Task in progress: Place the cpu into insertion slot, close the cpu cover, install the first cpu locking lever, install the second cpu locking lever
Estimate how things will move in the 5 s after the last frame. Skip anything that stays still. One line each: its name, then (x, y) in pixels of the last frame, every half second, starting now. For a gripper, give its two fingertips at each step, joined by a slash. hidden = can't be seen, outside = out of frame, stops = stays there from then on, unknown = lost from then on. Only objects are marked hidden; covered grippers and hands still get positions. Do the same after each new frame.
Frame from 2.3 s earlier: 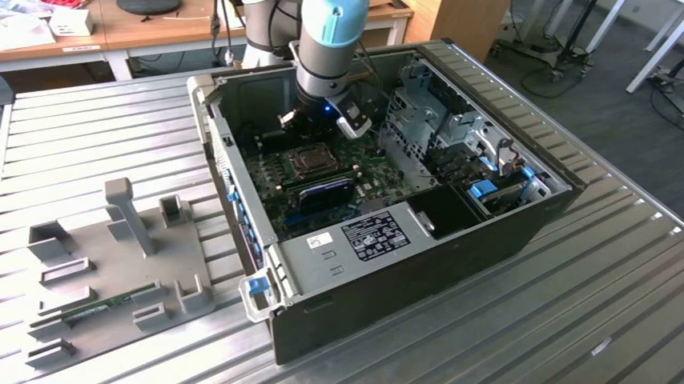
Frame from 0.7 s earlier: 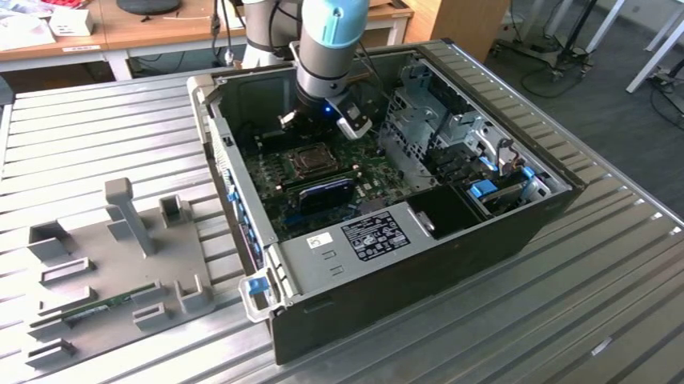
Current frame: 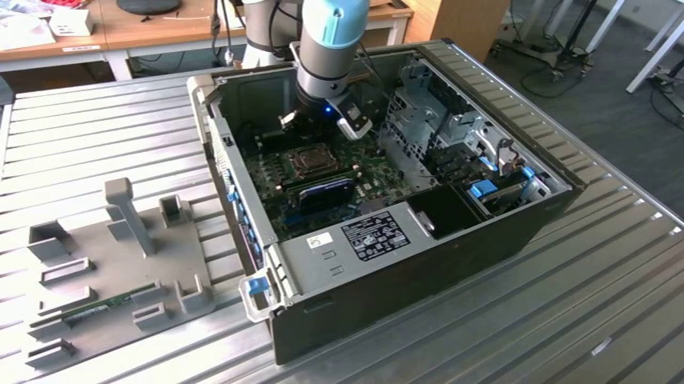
gripper: (311, 142)/(311, 142) (311, 142)/(311, 142) (311, 142)/(311, 142) (311, 140)/(311, 140) (311, 138)/(311, 138) (311, 135)/(311, 135) (311, 135)/(311, 135) (311, 135)/(311, 135) (311, 132)/(311, 132) (311, 128)/(311, 128) (311, 124)/(311, 124)

